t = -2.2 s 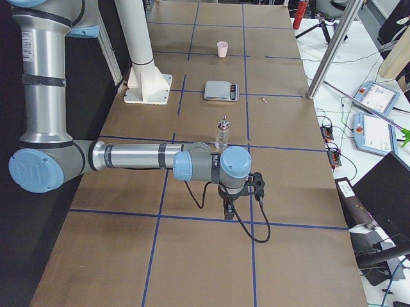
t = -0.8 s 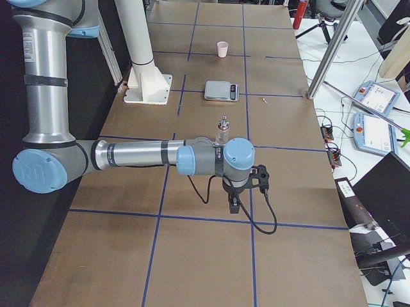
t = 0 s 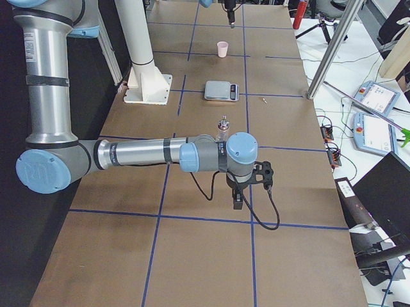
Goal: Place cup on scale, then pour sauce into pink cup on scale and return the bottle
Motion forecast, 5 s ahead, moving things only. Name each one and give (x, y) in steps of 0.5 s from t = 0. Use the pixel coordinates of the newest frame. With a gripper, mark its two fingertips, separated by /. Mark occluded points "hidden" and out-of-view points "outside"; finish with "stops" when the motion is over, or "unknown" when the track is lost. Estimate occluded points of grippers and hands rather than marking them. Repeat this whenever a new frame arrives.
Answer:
pink cup: (222, 49) (222, 49) (222, 49) (224, 47) (226, 44) (227, 46) (229, 58) (226, 73) (222, 81) (221, 81) hidden
robot's left gripper: (230, 27)/(232, 30) (222, 39)/(225, 43) (221, 41)/(223, 46) (220, 44)/(222, 48) (221, 45)/(221, 45) (230, 39)/(230, 39) (229, 51)/(229, 52) (220, 75)/(221, 75) (219, 78)/(220, 78) (216, 74)/(220, 78) (214, 61)/(220, 68)
robot's right gripper: (236, 182)/(237, 205) (237, 182)/(239, 204) (238, 181)/(239, 204) (238, 181)/(240, 203) (238, 180)/(240, 203) (238, 180)/(240, 203) (238, 179)/(240, 202) (239, 179)/(240, 201) (239, 177)/(241, 200) (239, 176)/(241, 199) (240, 167)/(241, 189)

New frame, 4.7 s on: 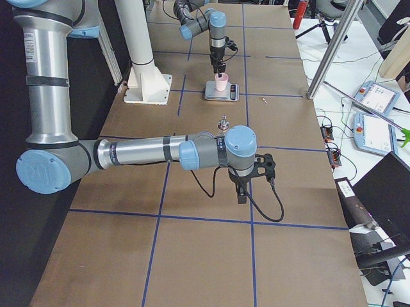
robot's left gripper: (215, 70)/(220, 75) (218, 56)/(223, 62) (232, 37)/(237, 43) (243, 22)/(245, 29) (251, 5)/(247, 13) outside/(251, 2) stops
robot's right gripper: (239, 176)/(241, 198) (237, 149)/(238, 170) (220, 107)/(216, 124) (214, 105)/(211, 121) (214, 111)/(213, 126) (218, 120)/(218, 134) (221, 124)/(221, 137) (221, 129)/(222, 141) (221, 131)/(221, 143) stops

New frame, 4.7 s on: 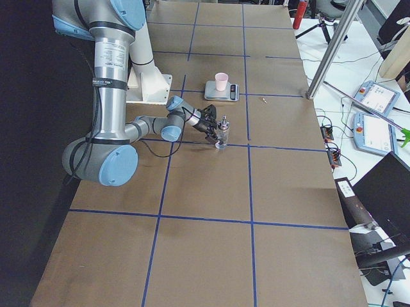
clear glass sauce bottle: (222, 134) (223, 130) (224, 126) (225, 111) (229, 104) (233, 97) (236, 89) (231, 80) (232, 82) (234, 82) (236, 81)
robot's left gripper: outside/(252, 1) outside/(252, 1) outside/(251, 1) outside outside outside/(236, 0) outside stops
robot's right gripper: (222, 132)/(222, 144) (223, 133)/(224, 143) (225, 124)/(226, 132) (226, 104)/(231, 111) (230, 92)/(236, 96) (236, 95)/(243, 96) (236, 93)/(243, 90) (230, 85)/(236, 78) (232, 88)/(237, 79) (236, 90)/(240, 80) (239, 87)/(241, 76)

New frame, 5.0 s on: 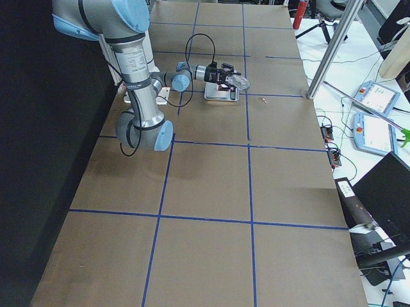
clear glass sauce bottle: (236, 81) (236, 80) (236, 79) (235, 82) (233, 85) (229, 83) (230, 98) (234, 110) (235, 117) (235, 121) (232, 125)
robot's right gripper: (239, 87)/(241, 76) (240, 85)/(241, 73) (239, 86)/(241, 74) (237, 89)/(240, 79) (233, 87)/(237, 83) (230, 85)/(234, 86) (231, 99)/(234, 103) (234, 117)/(237, 122) (236, 114)/(236, 122) (236, 119)/(235, 129) (233, 125)/(232, 134)

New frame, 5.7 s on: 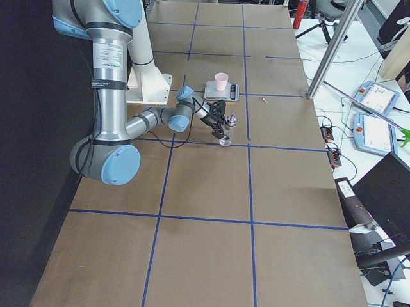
robot's right gripper: (230, 130)/(229, 139) (228, 130)/(227, 139) (227, 132)/(227, 141) (227, 131)/(227, 140) (226, 128)/(226, 140) (220, 126)/(220, 139) (206, 124)/(205, 136) (191, 117)/(189, 128) (197, 109)/(197, 121) (213, 123)/(218, 139) (224, 151)/(231, 170)

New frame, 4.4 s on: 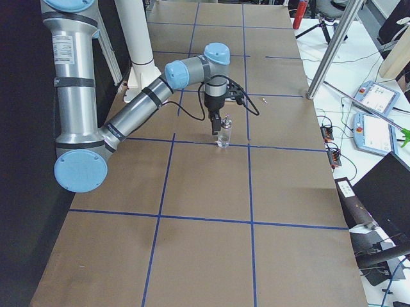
robot's right gripper: (210, 119)/(214, 134) (224, 147)/(230, 166) (223, 184)/(227, 205) (221, 201)/(224, 224) (222, 200)/(224, 223) (225, 199)/(225, 222) stops

